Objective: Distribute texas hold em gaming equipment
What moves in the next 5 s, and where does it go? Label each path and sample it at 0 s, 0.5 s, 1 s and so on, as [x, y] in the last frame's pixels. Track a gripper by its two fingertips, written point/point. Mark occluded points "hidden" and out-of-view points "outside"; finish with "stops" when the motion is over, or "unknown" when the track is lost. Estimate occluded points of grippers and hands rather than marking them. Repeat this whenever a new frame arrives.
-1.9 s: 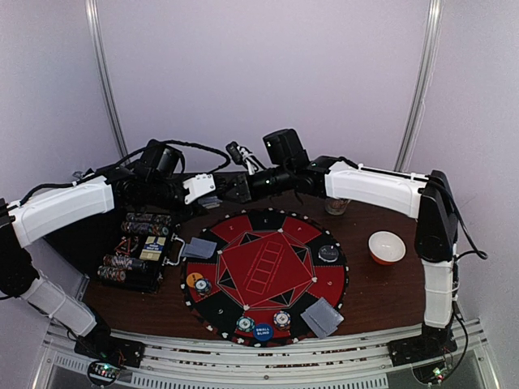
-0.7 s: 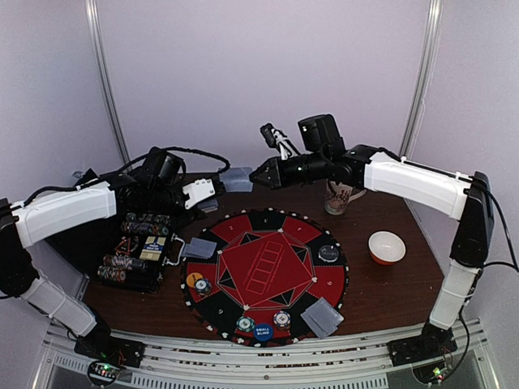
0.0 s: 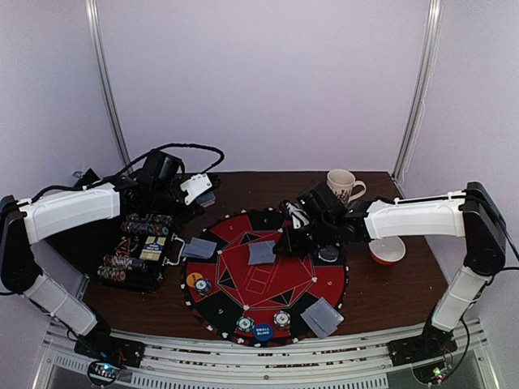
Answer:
diamonds number card: [262, 253] [257, 280] [252, 290] [251, 291] [251, 291] [251, 291] [250, 285] [254, 274] [254, 281] [250, 284] [252, 289]
right gripper: [272, 250]/[273, 252] [268, 280]/[269, 283] [264, 291]/[266, 293] [263, 290]/[264, 292] [262, 287]/[264, 289] [261, 284]/[263, 286] [261, 278]/[263, 280] [263, 279]/[263, 280] [264, 284]/[264, 282] [261, 288]/[261, 286] [261, 289]/[262, 287]

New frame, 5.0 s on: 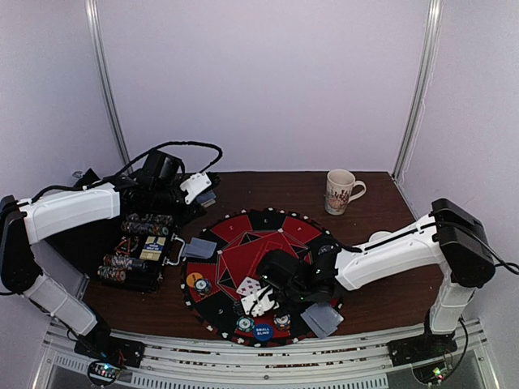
blue-backed card deck: [203, 199] [204, 201] [205, 203] [212, 217] [214, 224] stops
left gripper: [220, 182]/[206, 211] [221, 184]/[207, 213] [222, 186]/[208, 216] [228, 199]/[215, 230] [230, 205]/[217, 237] stops
right gripper: [261, 293]/[262, 291] [259, 245]/[261, 245] [257, 197]/[261, 200] [237, 201]/[241, 206] [223, 211]/[226, 218] [214, 215]/[219, 222] [224, 215]/[225, 219] [220, 214]/[223, 220] [213, 216]/[217, 224] [222, 218]/[224, 221] [234, 214]/[235, 217]

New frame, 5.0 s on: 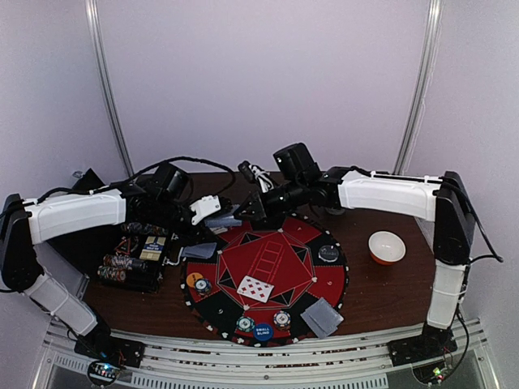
blue-backed card deck: [214, 224] [210, 216] [208, 213] [208, 214] [208, 214] [208, 214] [208, 214] [209, 214] [209, 214] [212, 217] [214, 220]
face card: [225, 217] [254, 231] [260, 256] [260, 270] [261, 274] [260, 275] stops
left gripper: [231, 206]/[217, 237] [228, 198]/[212, 229] [226, 194]/[210, 226] [227, 195]/[211, 227] [227, 195]/[211, 227] [227, 195]/[211, 227] [227, 195]/[211, 227] [227, 195]/[211, 227] [228, 196]/[212, 227] [230, 199]/[215, 231] [232, 202]/[217, 235]
right gripper: [234, 214]/[234, 216] [264, 233]/[265, 232] [270, 258]/[270, 256] [270, 272]/[270, 269] [271, 276]/[271, 274] [271, 278]/[271, 275] [270, 280]/[270, 275] [269, 271]/[270, 261] [263, 199]/[269, 209] [242, 204]/[248, 213] [220, 209]/[227, 216]

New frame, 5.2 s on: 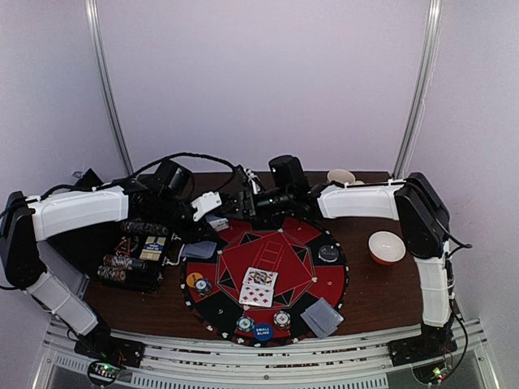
spades number card: hidden hidden [225, 214] [254, 201] [270, 217] [263, 255] [263, 263] [265, 263] stops
right gripper: [216, 210]/[222, 217] [221, 214]/[224, 219] [233, 212]/[234, 215] [263, 197]/[264, 200] [281, 214]/[282, 214] [275, 256]/[275, 253] [274, 265]/[274, 263] [276, 266]/[276, 263] [279, 266]/[279, 260] [280, 261]/[281, 251] [275, 240]/[283, 248]

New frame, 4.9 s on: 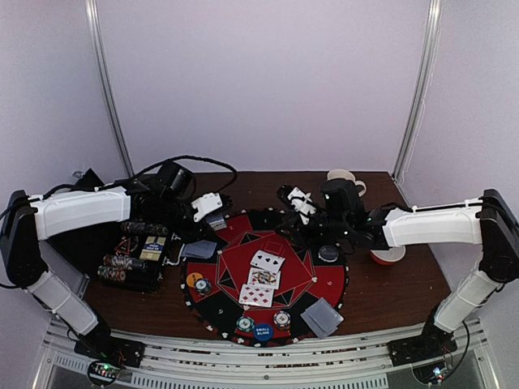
left gripper: [231, 202]/[216, 234] [231, 202]/[216, 234] [231, 202]/[216, 234] [231, 202]/[216, 234] [231, 202]/[216, 234] [231, 202]/[216, 234] [231, 202]/[216, 234] [232, 202]/[216, 235] [233, 204]/[218, 237] [234, 206]/[222, 240] [234, 208]/[224, 243]
right gripper: [274, 229]/[284, 237] [278, 277]/[282, 283] [271, 282]/[274, 287] [280, 274]/[284, 283] [282, 275]/[290, 284] [278, 282]/[288, 298] [271, 264]/[281, 281] [266, 229]/[274, 243] [255, 214]/[261, 225] [236, 219]/[242, 227] [223, 222]/[228, 229]

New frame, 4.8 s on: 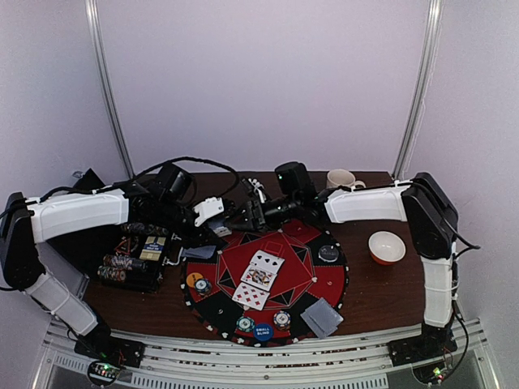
blue-backed playing card: hidden hidden hidden hidden [216, 227] [216, 226] [216, 226] [216, 227] [219, 226] [242, 214] [269, 209]
right gripper: [224, 221]/[230, 229] [220, 223]/[226, 230] [217, 224]/[222, 232] [221, 226]/[224, 231] [225, 227]/[227, 229] [226, 226]/[228, 229] [224, 220]/[228, 226] [224, 222]/[227, 227] [228, 224]/[230, 227] [253, 212]/[254, 214] [280, 206]/[281, 208]

